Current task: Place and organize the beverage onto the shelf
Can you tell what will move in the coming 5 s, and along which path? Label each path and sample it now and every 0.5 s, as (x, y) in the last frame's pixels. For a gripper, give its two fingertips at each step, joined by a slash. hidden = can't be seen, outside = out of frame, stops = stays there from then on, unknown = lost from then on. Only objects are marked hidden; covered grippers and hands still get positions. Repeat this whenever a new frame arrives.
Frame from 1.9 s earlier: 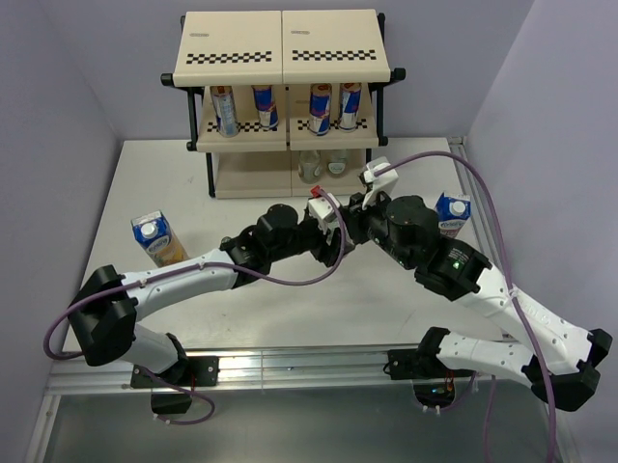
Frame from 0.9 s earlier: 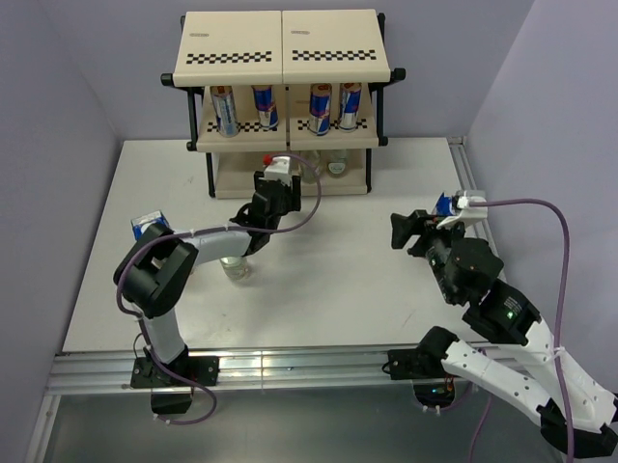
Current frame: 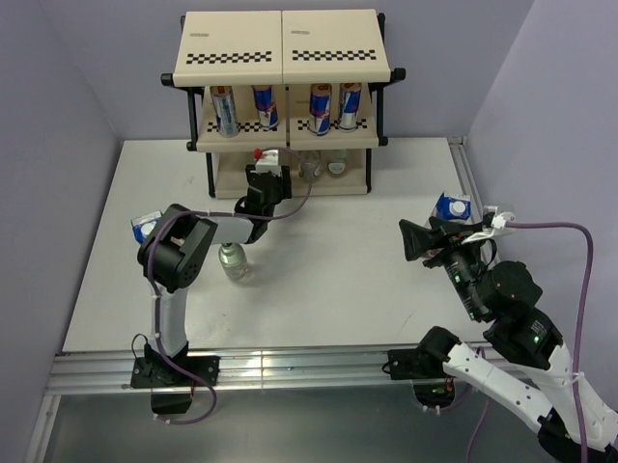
clear glass bottle with green cap: hidden hidden hidden hidden hidden hidden hidden hidden (297, 251) (303, 268) (309, 280)
robot's left gripper: (265, 176)/(286, 177) (263, 171)/(285, 171) (264, 166)/(285, 167) (264, 164)/(285, 165) (264, 166)/(285, 166) (261, 170)/(282, 169) (260, 180)/(281, 180) (267, 185)/(290, 186) (285, 214)/(305, 225) (316, 269)/(317, 293) (323, 273)/(323, 298)
robot's right gripper: (401, 219)/(429, 216) (400, 220)/(428, 216) (398, 222)/(425, 217) (394, 224)/(421, 218) (393, 225)/(419, 219) (396, 226)/(422, 219) (393, 227)/(419, 219) (382, 216)/(413, 213) (344, 219)/(372, 207) (300, 239)/(313, 216) (291, 254)/(297, 231)

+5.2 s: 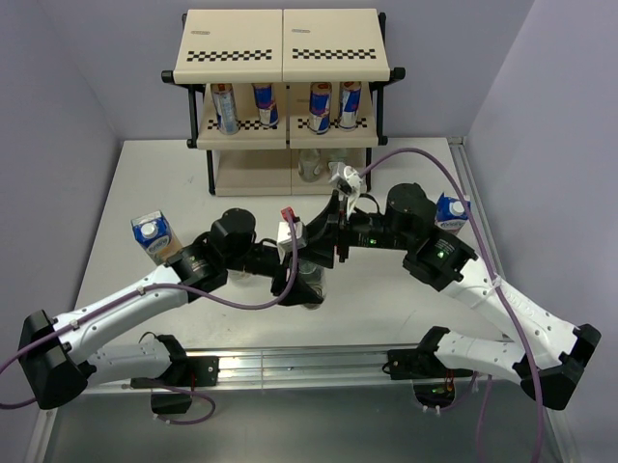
clear glass bottle with green cap: (310, 280) (312, 274) (319, 259) (323, 250) (324, 247) (323, 243) (322, 237) (315, 217) (299, 188) (282, 177) (281, 174)
robot's left gripper: (323, 274)/(323, 299) (324, 270)/(326, 297) (325, 243)/(328, 282) (328, 241)/(333, 277) (333, 242)/(337, 275) (335, 247)/(339, 274) (335, 242)/(341, 268) (321, 231)/(334, 252) (292, 193)/(316, 201) (275, 189)/(298, 190) (273, 182)/(294, 180)
robot's right gripper: (290, 252)/(295, 236) (298, 249)/(301, 238) (312, 235)/(316, 224) (317, 224)/(322, 212) (316, 222)/(321, 209) (306, 219)/(311, 207) (304, 218)/(312, 199) (310, 196)/(331, 172) (374, 186)/(403, 174) (393, 195)/(421, 185) (399, 201)/(426, 189)

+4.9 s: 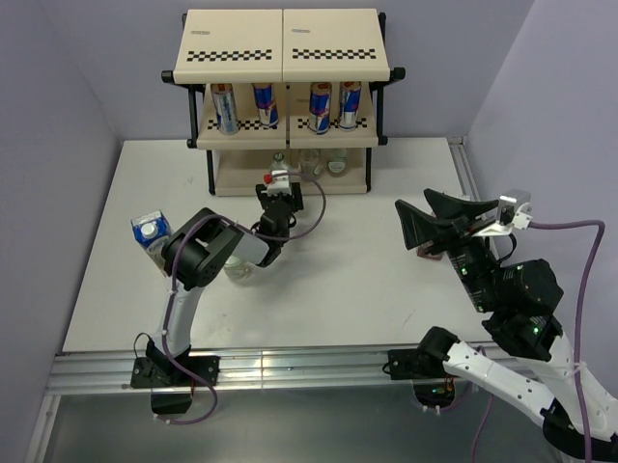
clear glass bottle with green cap: (281, 175) (279, 171) (277, 171) (279, 176) (304, 183) (331, 207) (330, 223) (333, 238) (340, 238) (337, 250) (336, 253)
robot's left gripper: (273, 186)/(295, 185) (271, 181)/(292, 179) (270, 178)/(290, 173) (274, 197)/(295, 195) (301, 193)/(322, 198) (341, 225)/(349, 242) (343, 241)/(346, 261) (347, 257)/(346, 279) (338, 231)/(343, 265) (321, 189)/(337, 222) (335, 202)/(347, 225)
robot's right gripper: (396, 198)/(423, 188) (410, 205)/(435, 192) (411, 208)/(436, 195) (393, 198)/(422, 188) (362, 189)/(393, 184) (338, 203)/(360, 186) (326, 242)/(341, 221) (322, 252)/(329, 229) (326, 250)/(335, 225) (324, 261)/(333, 238) (323, 260)/(332, 236)

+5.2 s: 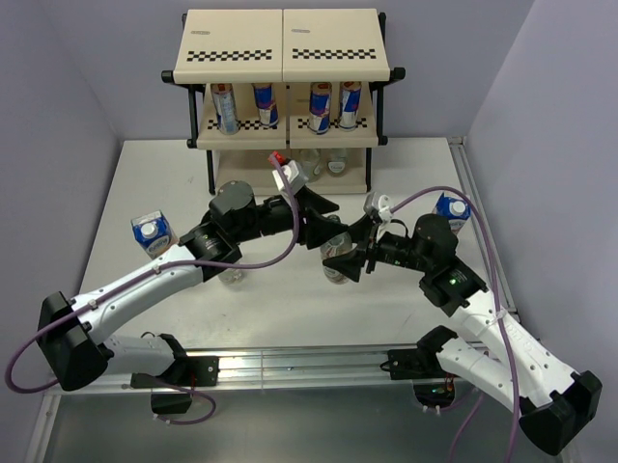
clear glass bottle with green cap: (336, 253) (338, 244) (314, 224) (289, 203) (273, 188) (271, 181) (270, 176) stops
robot's left gripper: (338, 208)/(347, 226) (341, 208)/(346, 216) (304, 179)/(314, 183) (271, 166)/(281, 167) (268, 161)/(277, 162) (265, 154)/(274, 155) (264, 153)/(273, 153) (264, 150)/(273, 150) (262, 146)/(271, 146) stops
robot's right gripper: (323, 260)/(332, 235) (323, 251)/(336, 228) (344, 221)/(374, 207) (349, 219)/(379, 206) (350, 220)/(380, 206) (349, 222)/(378, 207) (348, 223)/(376, 207) (347, 224)/(374, 208) (346, 225)/(373, 208) stops

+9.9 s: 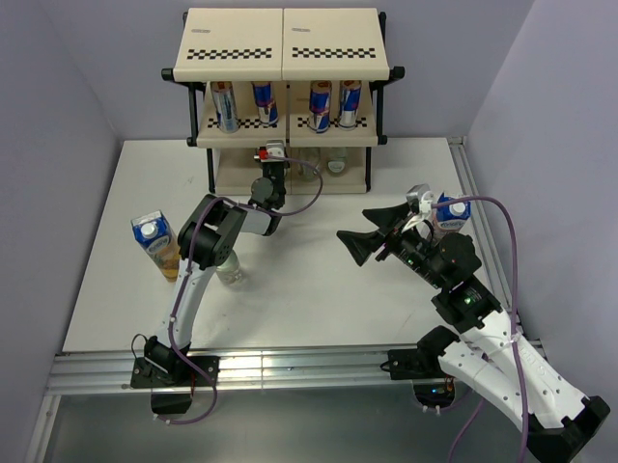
robot's left gripper: (268, 136)/(277, 136) (262, 139)/(278, 138) (256, 149)/(279, 148) (252, 165)/(279, 165) (252, 173)/(281, 174) (256, 172)/(286, 173) (262, 168)/(296, 165) (250, 157)/(291, 149) (181, 216)/(222, 211) (197, 263)/(235, 258) (203, 265)/(237, 255)
robot's right gripper: (339, 230)/(362, 211) (339, 230)/(362, 211) (338, 231)/(362, 211) (338, 231)/(362, 211) (339, 231)/(363, 211) (341, 231)/(366, 214) (347, 227)/(373, 213) (348, 236)/(373, 217) (275, 274)/(288, 247) (285, 259)/(307, 238) (297, 264)/(321, 243)

